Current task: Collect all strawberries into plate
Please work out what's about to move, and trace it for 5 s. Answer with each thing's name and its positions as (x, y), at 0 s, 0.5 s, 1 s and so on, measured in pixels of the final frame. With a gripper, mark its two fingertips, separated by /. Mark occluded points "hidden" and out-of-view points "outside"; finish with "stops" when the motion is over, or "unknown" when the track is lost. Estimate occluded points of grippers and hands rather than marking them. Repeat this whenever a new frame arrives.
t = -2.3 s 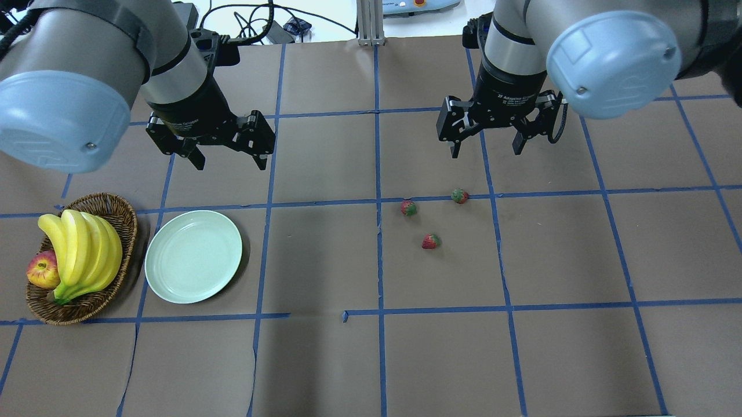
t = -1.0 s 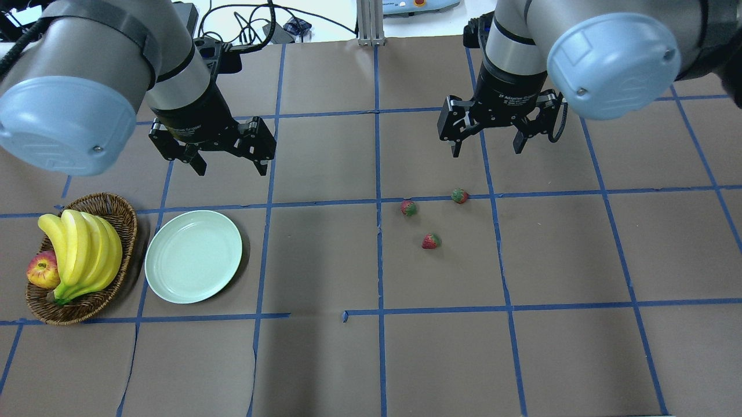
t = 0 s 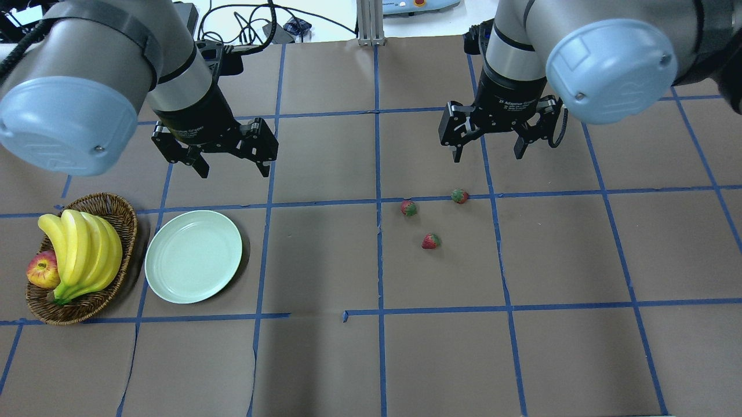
strawberry: (460, 196) (460, 196) (460, 196) (460, 196) (460, 196) (460, 196) (460, 196) (461, 193) (459, 172) (430, 154) (382, 185)
robot's left gripper: (210, 174)/(265, 172) (210, 174)/(266, 172) (212, 176)/(267, 173) (216, 182)/(270, 180) (217, 186)/(272, 184) (218, 187)/(272, 184) (219, 189)/(273, 187) (220, 192)/(273, 190) (220, 192)/(273, 190) (211, 188)/(266, 186) (206, 186)/(261, 183)
robot's right gripper: (458, 158)/(514, 155) (456, 160)/(511, 157) (450, 159)/(499, 160) (444, 174)/(489, 180) (443, 185)/(485, 192) (443, 191)/(484, 197) (443, 193)/(480, 199) (453, 196)/(468, 199) (452, 172)/(467, 174) (421, 152)/(437, 154) (369, 186)/(385, 187)

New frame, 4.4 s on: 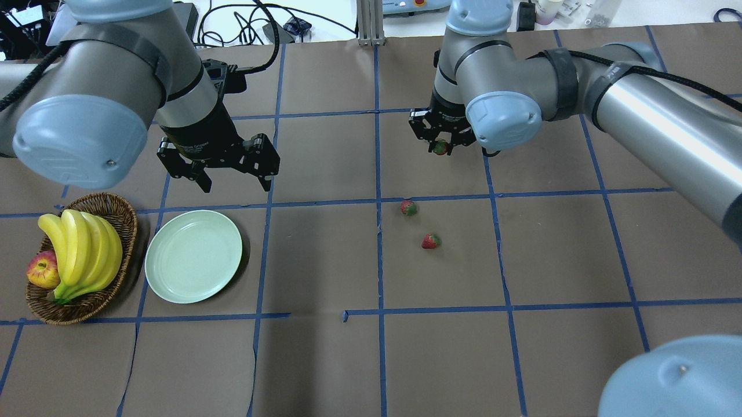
strawberry: (439, 147) (392, 179) (358, 207) (355, 224) (358, 233) stops
robot's right gripper: (434, 149)/(449, 151) (378, 177)/(394, 179) (350, 209)/(365, 209) (346, 227)/(361, 227) (344, 234)/(366, 233) (335, 216)/(378, 214) (383, 187)/(426, 180) (394, 195)/(433, 184) (394, 205)/(431, 193) (402, 211)/(427, 202) (403, 212)/(426, 204)

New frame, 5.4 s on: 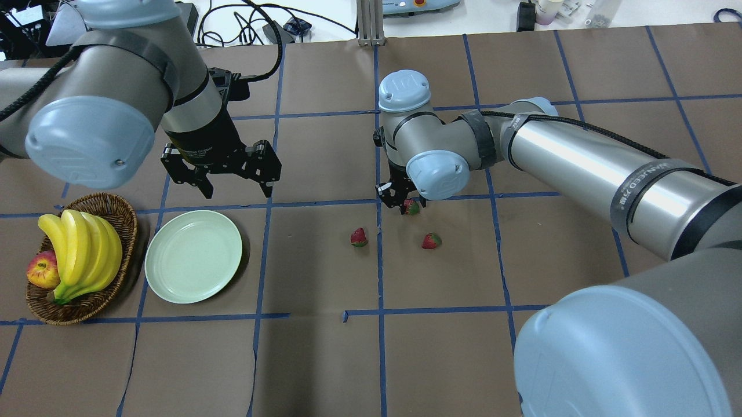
strawberry: (410, 206) (401, 198) (392, 190) (383, 182) (360, 196) (328, 218) (326, 230) stops
robot's left gripper: (214, 195)/(268, 193) (215, 200)/(269, 198) (210, 197)/(264, 195) (192, 188)/(247, 184) (174, 178)/(230, 171) (172, 177)/(229, 170) (173, 179)/(230, 172) (173, 180)/(229, 173) (174, 182)/(230, 175) (175, 183)/(231, 177) (179, 188)/(235, 182)
robot's right gripper: (403, 210)/(424, 204) (406, 204)/(419, 200) (400, 177)/(414, 173) (377, 187)/(392, 182) (346, 208)/(360, 204) (322, 224)/(336, 220) (319, 230)/(337, 225) (306, 219)/(344, 209) (347, 198)/(390, 186) (400, 210)/(441, 195) (412, 236)/(451, 220)

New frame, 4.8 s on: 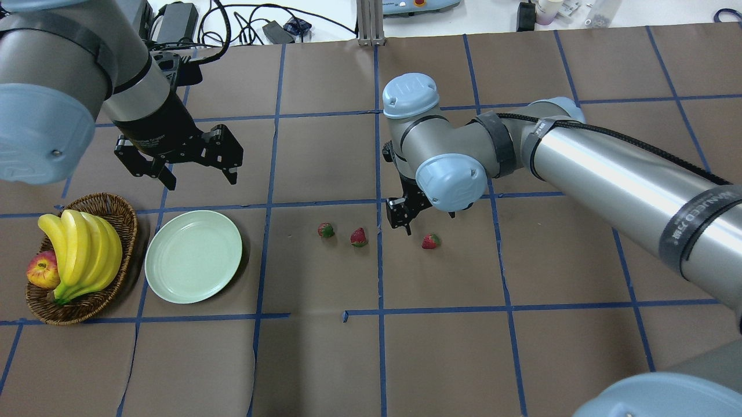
strawberry: (430, 241) (430, 241) (430, 241) (429, 242) (428, 235) (413, 192) (383, 176) (347, 193) (343, 206) (344, 216) (344, 216)
robot's left gripper: (177, 185)/(233, 179) (182, 192)/(238, 186) (185, 194)/(240, 187) (186, 196)/(241, 190) (186, 197)/(241, 190) (187, 197)/(241, 190) (178, 193)/(233, 187) (170, 189)/(226, 183) stops
robot's right gripper: (411, 229)/(450, 213) (413, 244)/(452, 228) (418, 250)/(446, 239) (420, 250)/(443, 240) (423, 242)/(437, 236) (409, 197)/(424, 191) (376, 181)/(392, 177) (340, 197)/(356, 194) (338, 213)/(353, 210) (340, 220)/(355, 217) (335, 221)/(365, 214)

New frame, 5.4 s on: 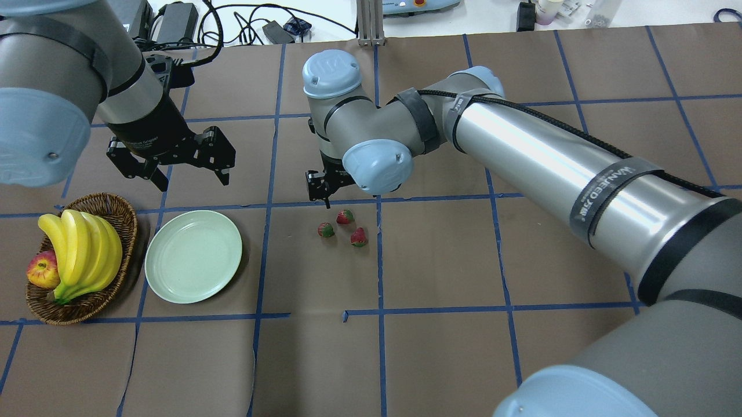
strawberry: (326, 231) (326, 231) (326, 231) (326, 231) (326, 231) (326, 231) (326, 231) (326, 231) (325, 231) (320, 226) (275, 215)
robot's left gripper: (169, 187)/(226, 181) (179, 185)/(233, 177) (200, 195)/(252, 179) (237, 204)/(284, 184) (268, 215)/(308, 194) (288, 217)/(318, 202) (307, 225)/(336, 211) (309, 236)/(338, 222) (310, 239)/(338, 226) (317, 232)/(330, 226) (279, 214)/(294, 210)
robot's right gripper: (332, 205)/(373, 194) (370, 178)/(417, 170) (440, 151)/(492, 147) (465, 144)/(519, 141) (467, 147)/(521, 144) (465, 151)/(520, 147) (465, 156)/(519, 152) (465, 156)/(519, 153) (465, 163)/(518, 159) stops

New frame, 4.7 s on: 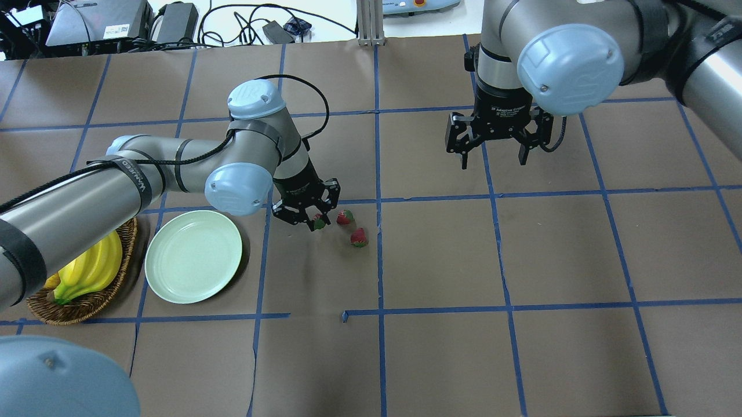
strawberry: (318, 221) (253, 212) (200, 225) (186, 249) (186, 284) (179, 282) (174, 268) stops
robot's left gripper: (311, 226)/(324, 220) (253, 212)/(269, 208) (196, 231)/(212, 228) (180, 248)/(198, 247) (171, 229)/(214, 224) (211, 207)/(253, 195) (273, 202)/(310, 185) (309, 209)/(344, 192) (321, 218)/(356, 202) (328, 222)/(357, 210) (336, 215)/(351, 208)
robot's right gripper: (466, 165)/(519, 162) (468, 165)/(521, 161) (468, 164)/(521, 161) (467, 166)/(520, 162) (467, 169)/(519, 165) (467, 170)/(519, 166) (467, 175)/(519, 171) (467, 176)/(519, 172) (467, 180)/(519, 177) stops

